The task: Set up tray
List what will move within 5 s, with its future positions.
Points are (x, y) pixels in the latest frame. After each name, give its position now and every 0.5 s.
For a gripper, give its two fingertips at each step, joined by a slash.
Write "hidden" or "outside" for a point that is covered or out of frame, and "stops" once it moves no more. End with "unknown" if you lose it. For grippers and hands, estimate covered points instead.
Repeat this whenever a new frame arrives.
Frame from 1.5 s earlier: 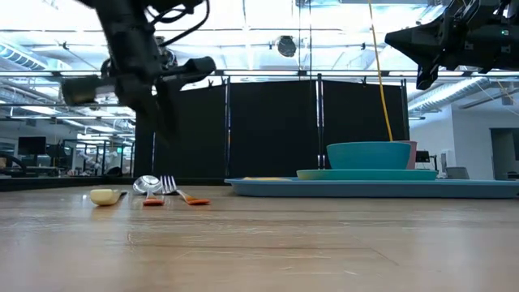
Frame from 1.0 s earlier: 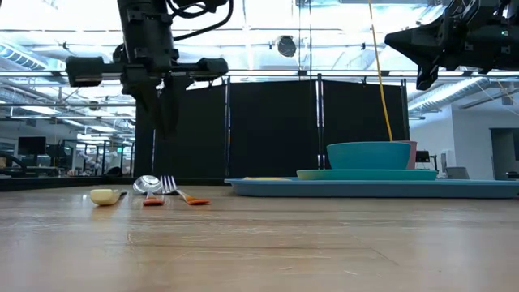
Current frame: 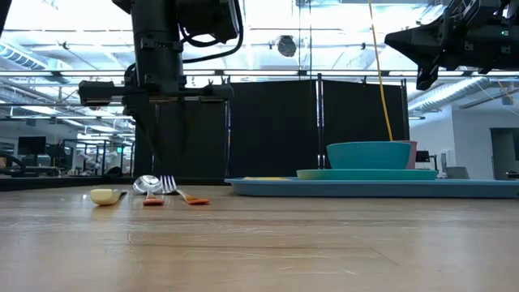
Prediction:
robot's left gripper: (156, 162)/(176, 160) (161, 182)/(180, 179) (166, 193)/(185, 191) (166, 195)/(185, 193) (167, 195)/(185, 193) (176, 194)/(177, 194) (177, 194)/(179, 194) (179, 193)/(179, 193) (179, 193)/(179, 193) (178, 178)/(178, 178) (167, 177)/(176, 176)

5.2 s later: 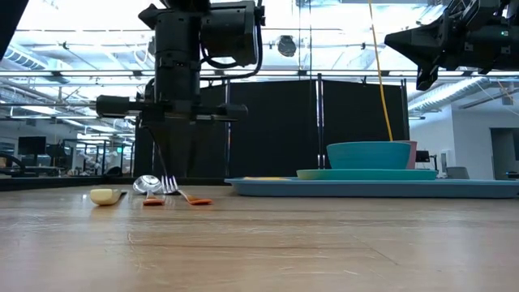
fork with orange handle: (185, 193) (185, 193) (185, 193) (185, 193) (190, 177) (200, 149) (222, 114) (230, 122) (241, 146) (243, 158) (246, 170)
robot's left gripper: (163, 177)/(180, 176) (164, 198)/(184, 197) (173, 198)/(185, 198) (182, 198)/(184, 198) (185, 181)/(186, 181) (197, 154)/(199, 154) (220, 118)/(221, 117) (230, 124)/(231, 124) (246, 150)/(246, 149) (245, 158)/(246, 158) (245, 172)/(246, 172)

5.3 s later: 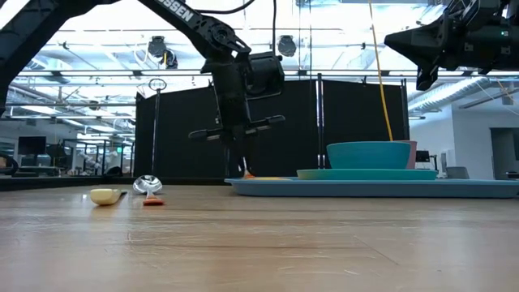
fork with orange handle: (246, 170) (247, 171) (249, 178) (252, 178) (253, 178) (253, 178) stops
robot's left gripper: (246, 172)/(247, 172) (247, 174)/(248, 174) (249, 184)/(250, 183) (252, 182)/(253, 182) (252, 183)/(255, 183) (252, 183)/(255, 183) (254, 182)/(266, 179) (255, 178)/(265, 175) (268, 170)/(269, 170) (266, 174)/(267, 174) (260, 180)/(260, 180)

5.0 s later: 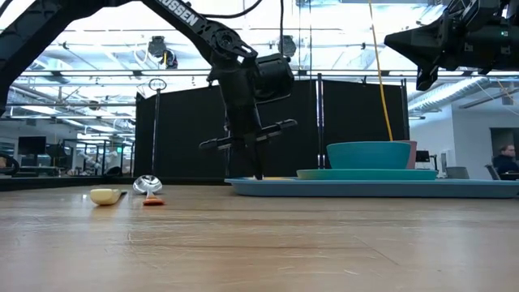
robot's left gripper: (260, 180)/(260, 180) (262, 185)/(262, 185) (262, 184)/(262, 184) (260, 183)/(261, 183) (257, 184)/(257, 184) (277, 178)/(278, 178) (290, 153)/(290, 153) (226, 141)/(227, 141) (174, 139)/(180, 140) (139, 152)/(158, 154) (139, 178)/(158, 178)

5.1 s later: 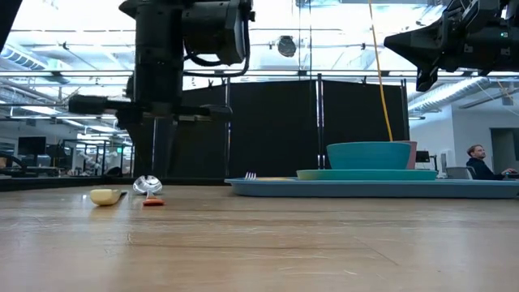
spoon with orange handle: (149, 191) (149, 191) (149, 191) (149, 191) (149, 191) (149, 191) (143, 191) (148, 191) (165, 176) (198, 148) (216, 137)
robot's left gripper: (142, 178)/(161, 177) (137, 180)/(156, 178) (135, 185)/(154, 182) (131, 188)/(150, 186) (141, 201)/(160, 197) (139, 202)/(158, 199) (144, 201)/(148, 200) (152, 197)/(153, 197) (164, 181)/(165, 181) (195, 153)/(196, 152) (218, 131)/(219, 131)

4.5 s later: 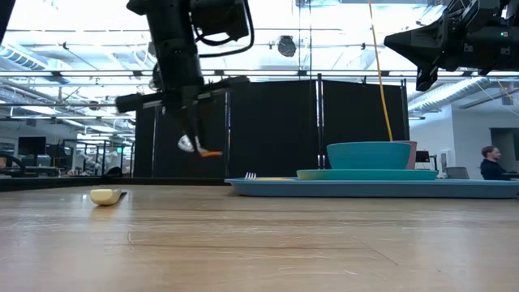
spoon with orange handle: (198, 148) (216, 137) (234, 126) (249, 132) (259, 148) (264, 164) (260, 167) (261, 168) (262, 170) (263, 175) (264, 178)
robot's left gripper: (195, 153)/(196, 152) (218, 131)/(219, 131) (236, 128)/(237, 128) (253, 128)/(253, 128) (261, 150)/(262, 150) (265, 166)/(266, 166) (261, 169)/(262, 169) (262, 171)/(263, 171) (262, 171)/(263, 171) (266, 185)/(266, 185) (267, 186)/(269, 186)

